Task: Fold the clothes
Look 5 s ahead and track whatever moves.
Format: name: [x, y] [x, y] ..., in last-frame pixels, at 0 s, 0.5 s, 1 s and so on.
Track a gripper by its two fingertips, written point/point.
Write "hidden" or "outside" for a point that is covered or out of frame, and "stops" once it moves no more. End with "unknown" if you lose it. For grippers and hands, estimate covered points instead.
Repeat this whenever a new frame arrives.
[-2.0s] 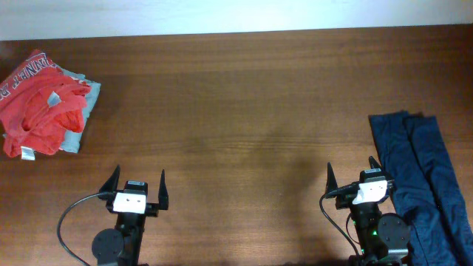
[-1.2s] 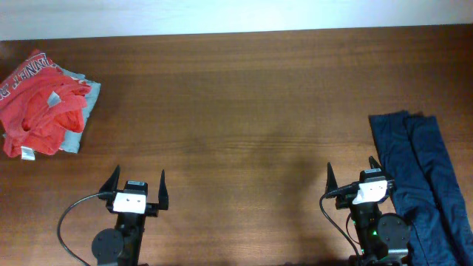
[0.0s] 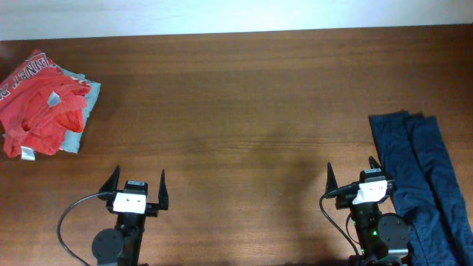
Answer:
navy blue shorts: [426, 194] [426, 194] [426, 194] [426, 194] [426, 194] [426, 194] [426, 194] [382, 169] [337, 144] [289, 114] [269, 89]
robot's left gripper: [119, 167]/[161, 171] [118, 167]/[160, 170] [118, 165]/[160, 169] [113, 146]/[157, 152] [128, 79]/[166, 90] [178, 75]/[207, 84] [180, 76]/[209, 85] [183, 76]/[204, 83] [157, 65]/[170, 67] [118, 59]/[130, 59] [118, 58]/[130, 59]
robot's right gripper: [330, 163]/[369, 158] [330, 163]/[369, 158] [330, 163]/[369, 158] [340, 143]/[382, 140] [340, 93]/[382, 92] [340, 97]/[374, 105] [368, 119]/[392, 135] [383, 128]/[383, 128] [305, 93]/[305, 93] [238, 56]/[238, 55] [249, 33]/[250, 33]

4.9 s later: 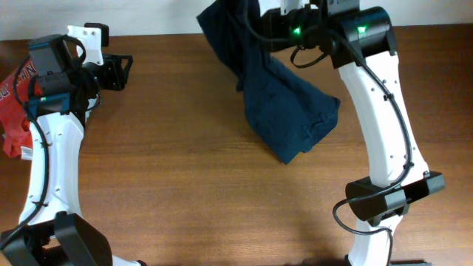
navy blue shorts: [272, 83] [255, 113] [253, 117] [253, 117] [253, 117] [253, 117] [253, 117] [253, 117] [251, 115] [236, 104] [232, 100]
robot's left gripper: [118, 59]/[130, 59] [119, 58]/[131, 59] [181, 64]/[188, 67] [260, 100]/[264, 105] [296, 137]/[307, 151] [301, 146]/[312, 158] [298, 148]/[308, 159] [304, 149]/[314, 161] [310, 155]/[310, 155] [284, 132]/[284, 132] [256, 95]/[256, 95]
robot's right gripper: [254, 28]/[254, 28] [280, 57]/[318, 59] [364, 75]/[392, 88] [338, 95]/[360, 104] [336, 93]/[357, 102] [337, 91]/[358, 100] [337, 91]/[358, 100] [337, 91]/[358, 100] [337, 91]/[358, 100] [341, 92]/[362, 101] [326, 89]/[345, 98]

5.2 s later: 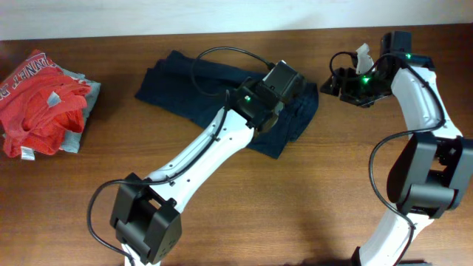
navy blue shorts: [231, 100] [231, 100] [231, 100] [230, 97] [230, 96] [229, 96] [227, 93] [221, 86] [214, 81] [211, 80] [207, 80]
robot's left gripper: [253, 93]/[253, 93] [284, 119]/[292, 127] [280, 142]/[290, 154] [274, 123]/[284, 133] [269, 126]/[280, 139] [277, 135]/[281, 141] [266, 115]/[266, 115] [258, 78]/[258, 78] [230, 53]/[230, 53] [222, 51]/[222, 51] [220, 51]/[220, 51]
robot's right gripper: [321, 89]/[340, 98] [338, 92]/[356, 102] [340, 92]/[357, 103] [340, 92]/[357, 102] [339, 92]/[357, 103] [339, 93]/[357, 103] [339, 93]/[356, 104] [320, 86]/[336, 92] [305, 80]/[324, 83] [295, 97]/[313, 100] [293, 99]/[310, 100]

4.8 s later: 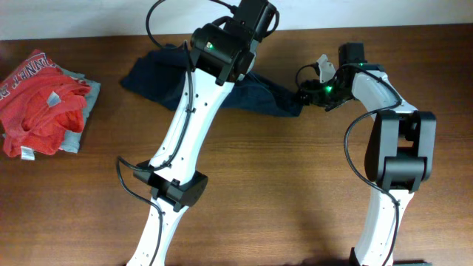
navy blue shorts: [209, 81] [205, 80] [202, 80] [245, 59] [255, 58] [258, 67] [261, 76] [266, 37] [260, 46] [258, 59] [262, 78]
robot's left gripper: [221, 51]/[221, 51] [221, 50]/[221, 50] [220, 50]/[220, 50] [184, 7]/[184, 7] outside [129, 17]/[129, 17] [163, 21]/[163, 21] outside outside [185, 43]/[185, 43] [184, 83]/[184, 83]
robot's right gripper: [294, 99]/[312, 101] [283, 99]/[301, 100] [285, 104]/[285, 104] [334, 52]/[334, 52] [372, 34]/[372, 34] [408, 80]/[408, 80] [375, 63]/[376, 63] outside [352, 1]/[352, 1] [341, 57]/[341, 57] [342, 72]/[342, 72]

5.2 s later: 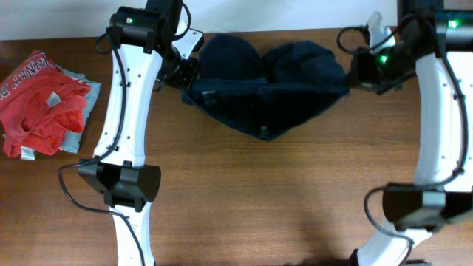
navy blue shorts: [264, 86] [267, 100] [271, 114] [273, 126] [273, 128] [273, 128] [269, 125] [259, 117] [244, 112] [245, 112] [250, 116]
robot's left gripper: [186, 83]/[186, 83] [193, 118]/[193, 118] [201, 143]/[201, 143] [189, 160]/[204, 165] [200, 115]/[218, 120] [228, 127]/[228, 127] [217, 135]/[217, 135] [195, 104]/[195, 104] [160, 71]/[179, 78] [211, 108]/[226, 119] [212, 117]/[222, 124]
robot's right gripper: [347, 86]/[347, 86] [341, 136]/[341, 136] [336, 171]/[336, 171] [331, 179]/[347, 182] [333, 123]/[357, 127] [332, 114]/[362, 119] [332, 116]/[362, 122] [331, 111]/[363, 117] [333, 80]/[358, 86] [333, 84]/[353, 95] [338, 88]/[338, 88]

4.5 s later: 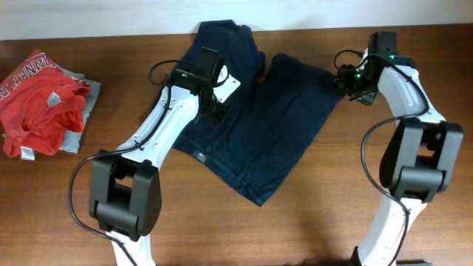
navy blue shorts: [245, 112] [250, 116] [259, 121] [265, 126] [264, 126] [265, 127] [267, 127] [262, 122] [253, 114] [245, 109] [245, 109]
robot's left gripper: [211, 108]/[226, 119] [212, 117]/[222, 124] [212, 117]/[221, 123] [212, 117]/[221, 123] [206, 117]/[214, 123] [206, 117]/[214, 122] [200, 125]/[200, 125] [199, 128]/[199, 128] [181, 90]/[182, 90] [176, 87]/[177, 88] [177, 71]/[188, 75]
robot's right gripper: [333, 84]/[353, 95] [338, 88]/[338, 88] [371, 123]/[372, 123] [374, 150]/[374, 150] [359, 145]/[360, 145] [379, 133]/[414, 146] [364, 121]/[398, 134] [360, 119]/[393, 132] [360, 118]/[393, 131] [350, 92]/[377, 104] [305, 54]/[324, 67]

